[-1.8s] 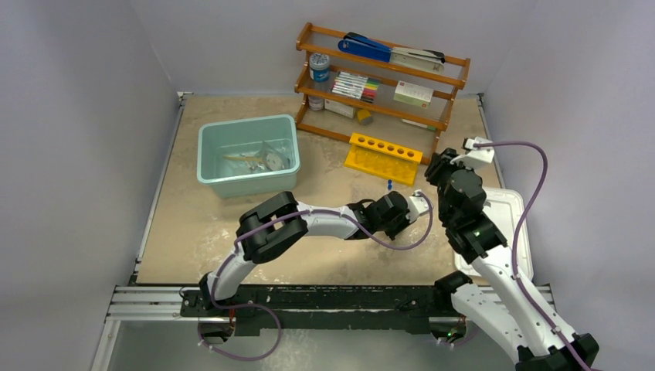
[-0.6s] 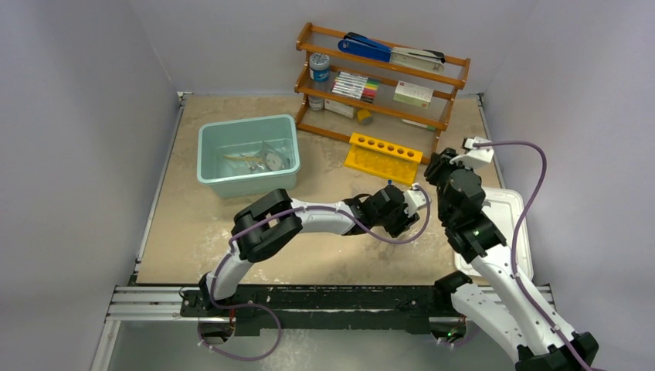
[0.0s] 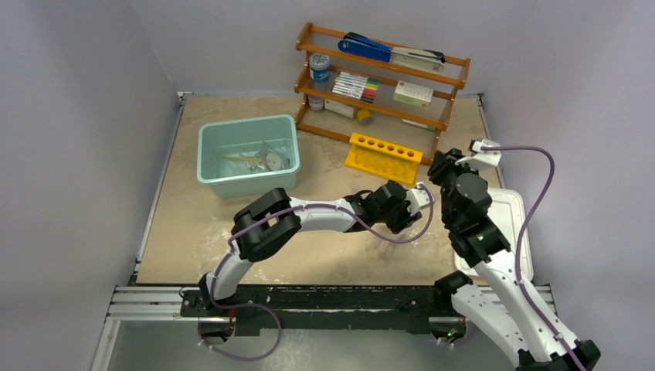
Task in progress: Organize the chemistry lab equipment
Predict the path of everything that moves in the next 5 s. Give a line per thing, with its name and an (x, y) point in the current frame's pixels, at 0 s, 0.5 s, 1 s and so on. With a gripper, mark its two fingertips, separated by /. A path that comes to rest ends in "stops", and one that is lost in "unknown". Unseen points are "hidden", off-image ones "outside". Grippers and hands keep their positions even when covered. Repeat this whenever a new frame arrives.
robot's left gripper: (406, 215)/(410, 225) (403, 219)/(407, 228) (403, 219)/(408, 227) (412, 197)/(419, 206) (366, 170)/(376, 175) (345, 156)/(356, 161) (309, 156)/(321, 160) (301, 161)/(314, 165) (296, 164)/(309, 167) stops
robot's right gripper: (438, 150)/(446, 153) (438, 150)/(446, 153) (438, 150)/(445, 153) (439, 144)/(447, 147) (425, 159)/(433, 162) (410, 195)/(418, 198) (403, 199)/(411, 202) (400, 200)/(409, 203) (398, 202)/(406, 205) stops

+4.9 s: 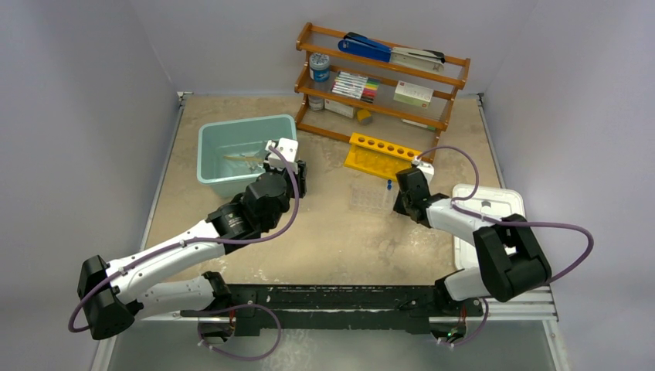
clear glass test tube: (399, 207) (400, 205) (404, 197) (377, 187) (349, 190) (337, 187) stops
robot's left gripper: (292, 163)/(305, 167) (293, 165)/(306, 168) (301, 160)/(314, 161) (323, 157)/(329, 155) (332, 163)/(336, 162) (330, 175)/(334, 176) (330, 173)/(334, 174) (330, 174)/(336, 175) (333, 175)/(337, 175) stops
robot's right gripper: (399, 205)/(402, 206) (400, 197)/(402, 198) (406, 180)/(408, 181) (374, 181)/(376, 181) (348, 190)/(350, 189) (338, 185)/(340, 184) (336, 186)/(338, 185) (334, 187)/(336, 186) (333, 188)/(335, 187) (334, 188)/(336, 187) (334, 188)/(344, 183)

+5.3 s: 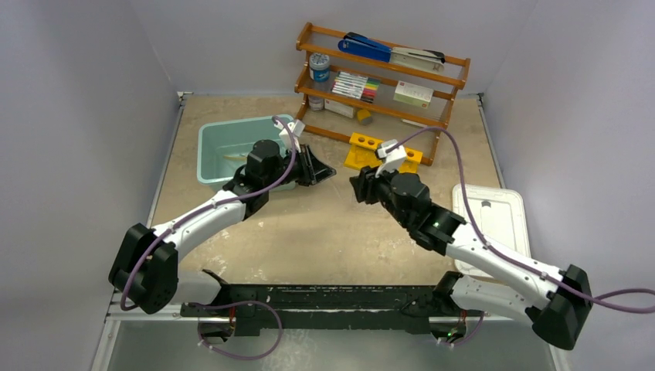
clear glass test tube: (337, 180) (344, 169) hidden hidden hidden hidden hidden hidden hidden hidden hidden
robot's left gripper: (332, 171)/(335, 171) (338, 159)/(341, 160) (351, 140)/(355, 141) (352, 129)/(355, 130) (355, 131)/(358, 132) (356, 134)/(359, 135) (356, 132)/(360, 133) (357, 123)/(361, 124) (358, 128)/(362, 129) (357, 132)/(360, 133) (357, 134)/(360, 135)
robot's right gripper: (352, 177)/(365, 172) (399, 165)/(415, 166) (399, 174)/(414, 175) (397, 173)/(412, 174) stops

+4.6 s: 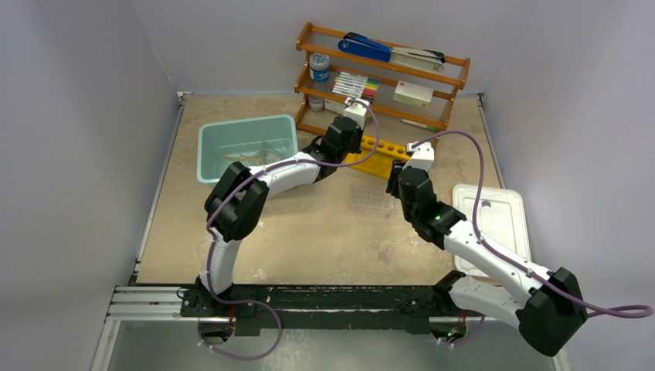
white plastic lid: (491, 233) (491, 233) (491, 233) (491, 233) (491, 233) (491, 233) (491, 233) (481, 232) (475, 218) (472, 178) (459, 135)
robot's left gripper: (357, 133)/(360, 135) (357, 134)/(361, 135) (358, 148)/(361, 149) (356, 144)/(366, 149) (350, 131)/(361, 134) (327, 145)/(338, 148) (315, 143)/(326, 146) (312, 145)/(323, 148) (312, 145)/(323, 148) (312, 145)/(323, 147) (295, 133)/(305, 133)
robot's right gripper: (393, 173)/(407, 173) (393, 172)/(407, 173) (392, 173)/(406, 173) (394, 172)/(413, 174) (435, 174)/(455, 184) (434, 193)/(455, 206) (440, 194)/(463, 206) (452, 196)/(452, 196) (466, 180)/(466, 180) (478, 133)/(478, 133) (465, 93)/(465, 93)

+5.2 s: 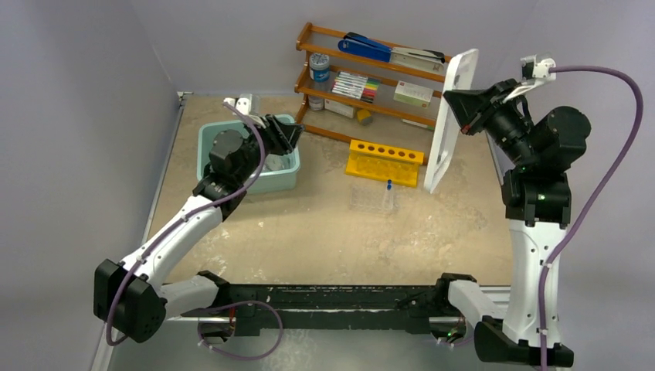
white plastic lid: (451, 120) (400, 125) (342, 136) (340, 136) (338, 135) (338, 136) (342, 141) (346, 141) (344, 140) (329, 122) (312, 93)
robot's left gripper: (293, 124)/(303, 125) (299, 98)/(303, 101) (311, 101)/(310, 109) (306, 113)/(303, 129) (307, 110)/(305, 127) (309, 101)/(307, 119) (316, 110)/(313, 125) (309, 117)/(307, 132) (307, 120)/(304, 134) (307, 136)/(306, 143) (290, 82)/(291, 86)
robot's right gripper: (449, 90)/(449, 90) (405, 114)/(405, 114) (351, 135)/(351, 135) (353, 140)/(353, 140) (355, 139)/(355, 139) (356, 140)/(356, 140) (358, 140)/(358, 140) (378, 129)/(378, 129) (378, 116)/(378, 116) (373, 83)/(372, 76) (391, 105)/(398, 87)

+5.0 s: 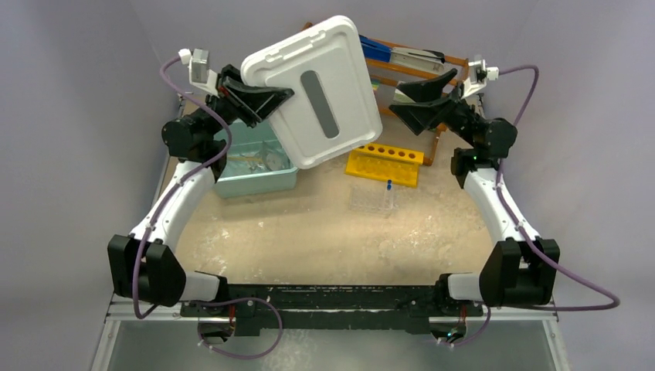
white plastic lid: (312, 93) (311, 83) (309, 89) (309, 92) (277, 78) (259, 72) (264, 78) (282, 81) (304, 82) (269, 126) (255, 136)
robot's left gripper: (292, 85)/(292, 89) (281, 70)/(280, 71) (281, 76)/(279, 78) (279, 79)/(278, 80) (231, 73)/(231, 75) (221, 78)/(220, 79) (223, 82)/(223, 84) (220, 112)/(231, 106) (165, 138)/(184, 123) (227, 114)/(246, 110) (240, 131)/(256, 125)
robot's right gripper: (390, 104)/(396, 86) (389, 120)/(394, 102) (385, 119)/(381, 107) (373, 139)/(368, 119) (375, 126)/(375, 110) (325, 110)/(322, 92) (300, 107)/(300, 104) (324, 110)/(323, 109) (334, 98)/(334, 98) (289, 129)/(290, 130) (277, 133)/(279, 135)

